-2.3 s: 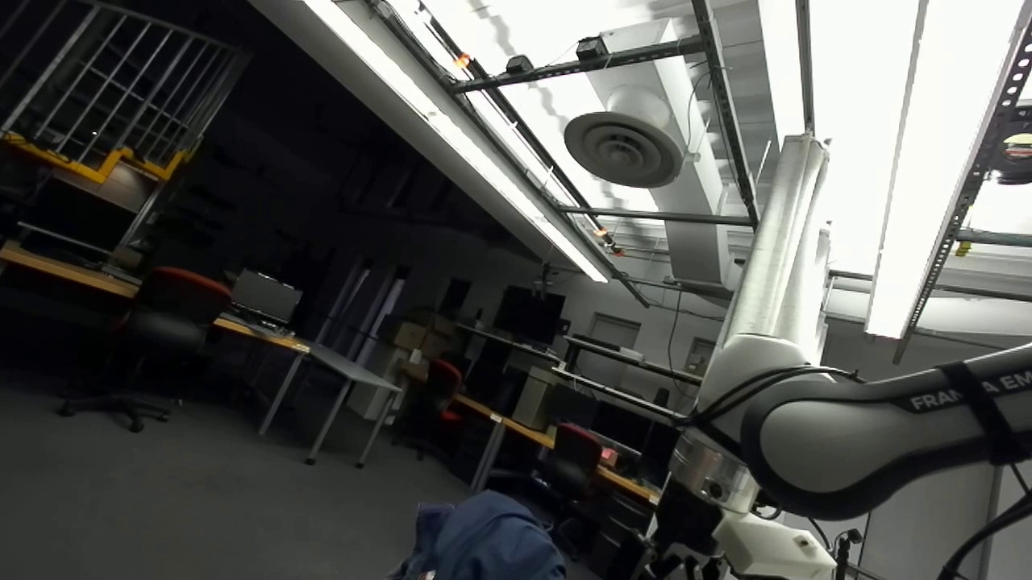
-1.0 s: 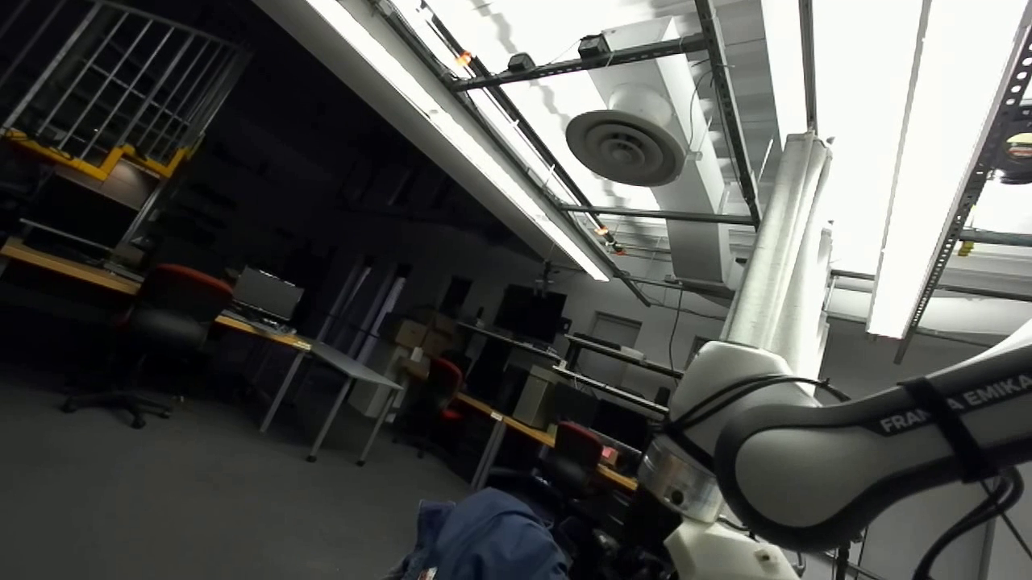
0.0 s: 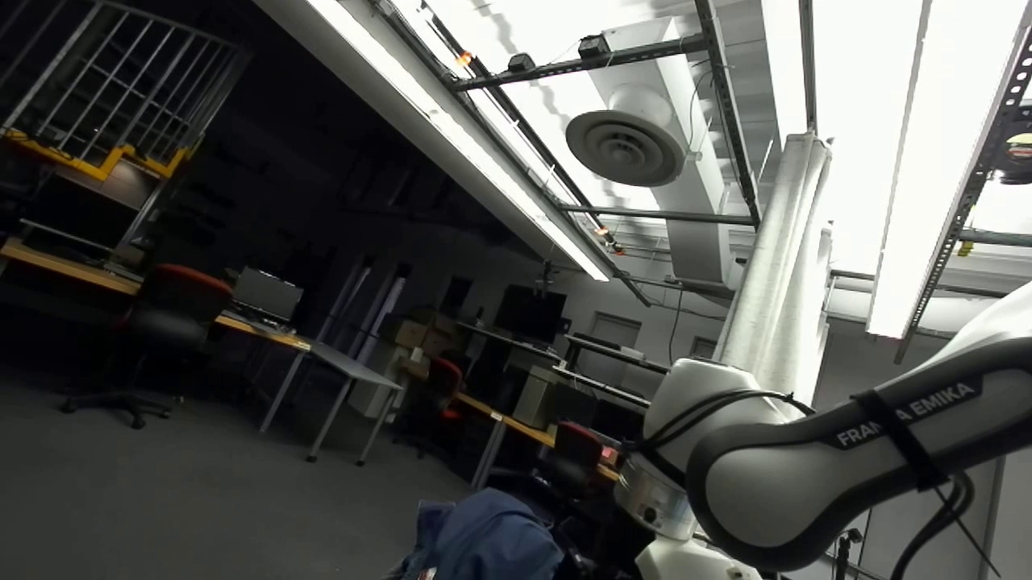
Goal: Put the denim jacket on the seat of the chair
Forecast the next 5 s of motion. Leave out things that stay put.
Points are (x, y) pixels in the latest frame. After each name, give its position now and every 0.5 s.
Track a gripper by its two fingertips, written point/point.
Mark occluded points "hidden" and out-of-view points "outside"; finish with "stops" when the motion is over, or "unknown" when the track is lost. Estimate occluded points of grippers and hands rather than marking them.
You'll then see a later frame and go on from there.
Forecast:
blue denim jacket: (485, 543) (485, 543) (485, 543) (485, 543) (485, 543) (485, 543) (485, 543) (485, 543) (485, 543) (475, 543) (465, 534)
gripper: outside outside outside outside outside outside outside/(479, 577) outside/(484, 578) (496, 570)/(494, 569) (468, 509)/(467, 508) (456, 455)/(454, 454)

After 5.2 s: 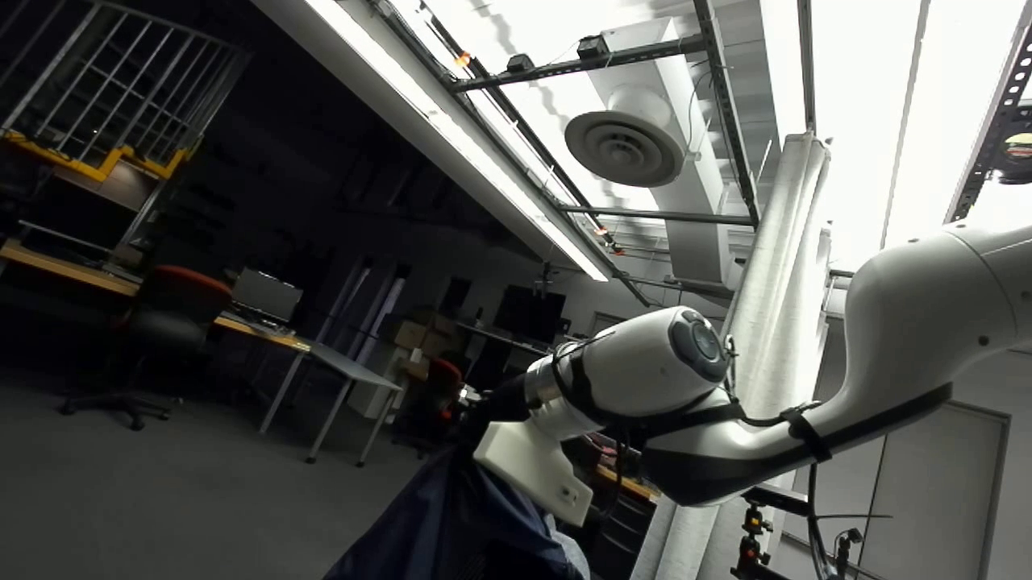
blue denim jacket: (461, 530) (438, 527) (457, 551) (513, 567) (522, 566) stops
gripper: (449, 436)/(448, 435) (406, 427)/(405, 425) (332, 545)/(330, 544) outside outside outside outside/(460, 564) (550, 554)/(499, 537) (576, 568)/(524, 558) outside (537, 564)/(529, 562)

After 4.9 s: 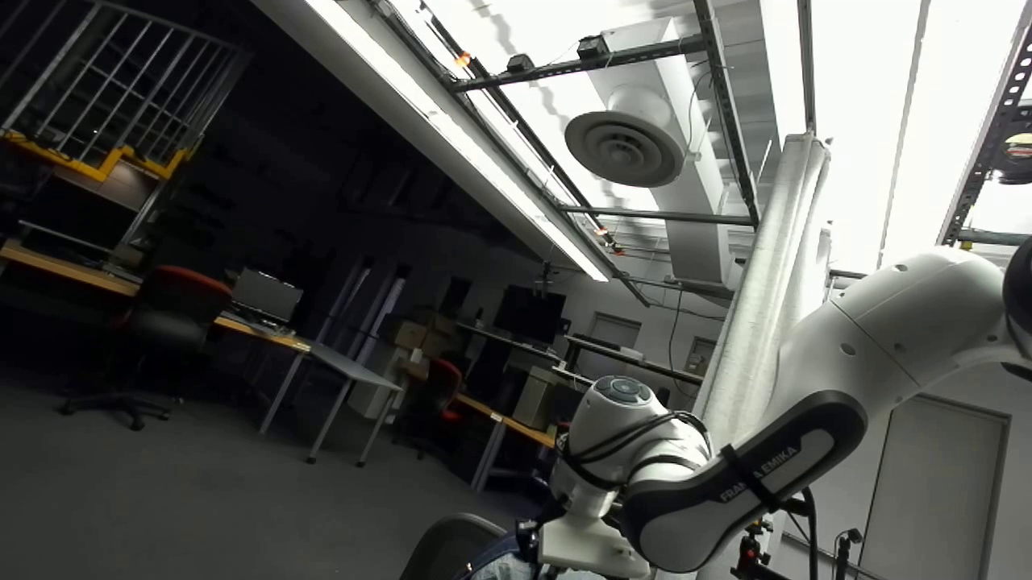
blue denim jacket: (526, 562) (526, 562) (526, 562) (526, 564) (526, 564) (522, 561) (522, 561) (518, 553) (479, 555) (491, 571) hidden
gripper: (549, 577)/(531, 574) (505, 529)/(505, 529) (518, 538)/(492, 531) (551, 571)/(496, 559) outside outside outside (465, 554)/(463, 554) (370, 559)/(368, 558) outside outside

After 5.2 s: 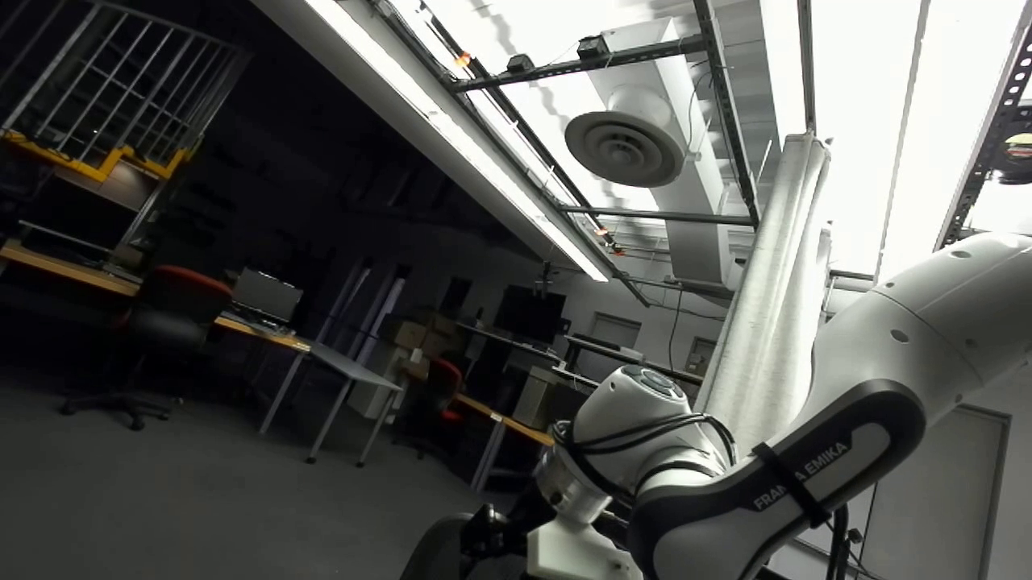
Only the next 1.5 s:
gripper: outside/(463, 570) (529, 550)/(477, 532) stops

